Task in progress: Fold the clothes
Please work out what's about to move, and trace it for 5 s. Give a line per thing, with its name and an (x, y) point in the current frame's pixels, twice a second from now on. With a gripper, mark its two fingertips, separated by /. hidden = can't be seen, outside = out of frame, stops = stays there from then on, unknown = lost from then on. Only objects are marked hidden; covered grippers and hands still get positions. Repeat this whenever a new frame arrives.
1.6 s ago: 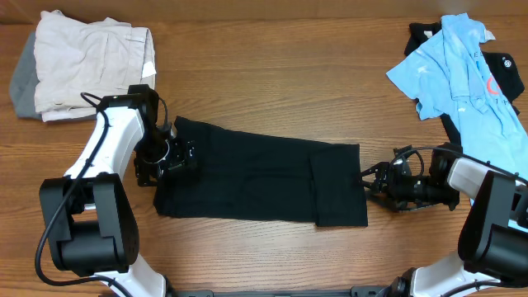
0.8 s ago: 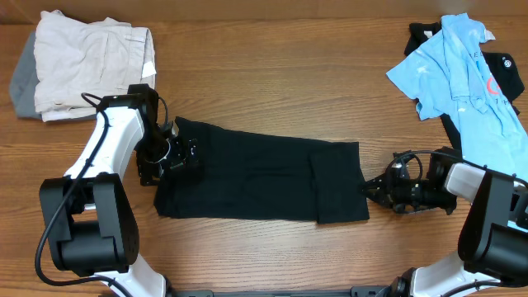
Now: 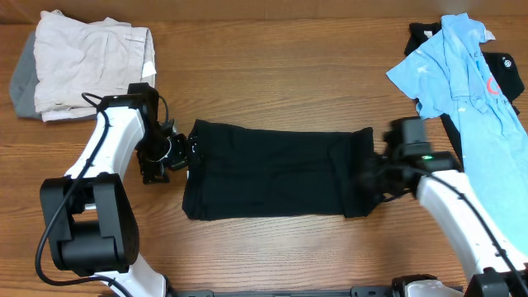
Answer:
black shirt: (277, 172) (270, 172) (264, 172) stops
robot's right gripper: (361, 177)/(361, 177) (329, 179)/(329, 179) (301, 180)/(311, 185) (300, 156)/(321, 165) (343, 139)/(343, 139) (303, 141)/(303, 141) (319, 133)/(319, 133) (310, 141)/(310, 141) (303, 143)/(303, 143) (299, 158)/(299, 158) (301, 159)/(301, 159)

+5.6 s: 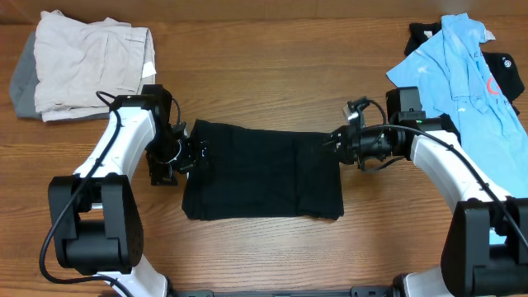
black shirt: (262, 172) (262, 172) (262, 172) (262, 172) (262, 172) (262, 172) (262, 172) (263, 172) (264, 172) (256, 172) (224, 170)
robot's left gripper: (177, 184)/(212, 171) (177, 184)/(212, 171) (177, 184)/(212, 171) (180, 174)/(215, 164) (164, 172)/(196, 158) (166, 176)/(192, 163) (177, 178)/(200, 166) (196, 171)/(218, 164) (201, 163)/(221, 158) (206, 164)/(207, 164) (160, 170)/(160, 170)
robot's right gripper: (313, 149)/(313, 149) (311, 194)/(312, 195) (312, 202)/(314, 203) (322, 158)/(339, 169) (342, 184)/(377, 196) (343, 188)/(379, 194) (341, 197)/(376, 204) stops

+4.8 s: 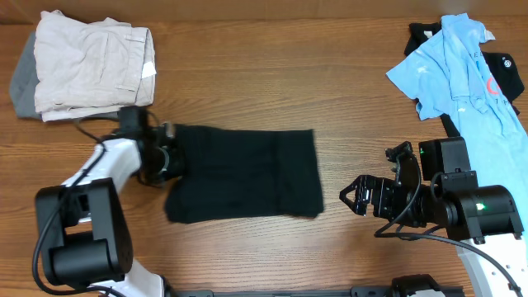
black shirt: (243, 173) (207, 166) (216, 166) (228, 168) (233, 169) stops
robot's left gripper: (185, 169)/(185, 169) (145, 142)/(145, 141) (207, 138)/(207, 138) (242, 149)/(243, 149) (253, 165)/(265, 166) (253, 158)/(270, 160) (185, 137)/(225, 137) (203, 160)/(204, 160) (240, 185)/(241, 185) (262, 202)/(262, 202) (256, 150)/(275, 152)
robot's right gripper: (341, 198)/(376, 205) (339, 194)/(374, 202) (338, 192)/(373, 201) (337, 193)/(372, 202) (337, 194)/(371, 203) (336, 194)/(371, 203) (333, 194)/(367, 204) (332, 199)/(364, 210) stops

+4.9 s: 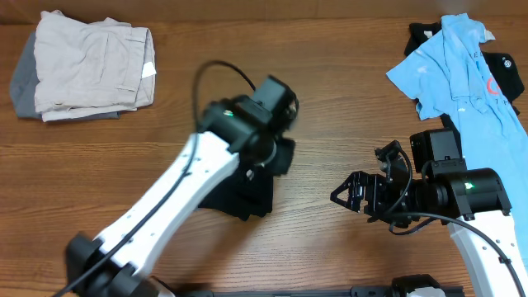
black shirt: (235, 171) (235, 171) (236, 168) (243, 166) (247, 166) (247, 167) (247, 168) (255, 173) (263, 177) stops
robot's left gripper: (274, 162)/(282, 164) (207, 142)/(249, 143) (244, 138)/(244, 138) (272, 130)/(287, 128) (299, 128)/(314, 126) (240, 142)/(262, 140) (259, 172)/(280, 172) (278, 181)/(296, 182) (292, 178)/(313, 179) (235, 141)/(269, 145) (194, 148)/(223, 147)

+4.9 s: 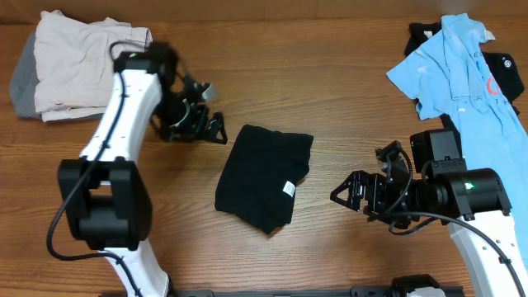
black shirt: (263, 177) (263, 177) (263, 177) (275, 179) (288, 185) (298, 190) (274, 135) (223, 89) (174, 68) (128, 51) (116, 47)
robot's left gripper: (193, 142)/(225, 142) (208, 169)/(229, 167) (218, 165)/(239, 161) (253, 168)/(269, 165) (259, 169)/(270, 167) (278, 180)/(278, 180) (254, 124)/(255, 124) (198, 80)/(198, 80) (129, 50)/(130, 50) (102, 43)/(103, 43) (84, 33)/(86, 33)
robot's right gripper: (331, 199)/(363, 211) (331, 198)/(363, 209) (331, 199)/(363, 210) (332, 200)/(364, 212) (331, 199)/(363, 210) (331, 198)/(363, 210) (332, 201)/(364, 213) (335, 205)/(369, 219) stops

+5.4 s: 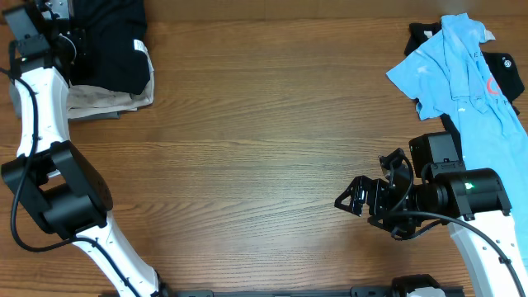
black shirt: (107, 45) (96, 45) (83, 47) (81, 52) (78, 53) stops
robot's left gripper: (76, 37)/(77, 37) (64, 44)/(66, 44) (39, 48)/(42, 47) (38, 62)/(64, 59) (20, 55)/(62, 45) (59, 24)/(59, 24) (104, 64)/(104, 64) (69, 44)/(94, 35) (116, 112)/(138, 101) (98, 100)/(126, 92) (114, 114)/(138, 110)

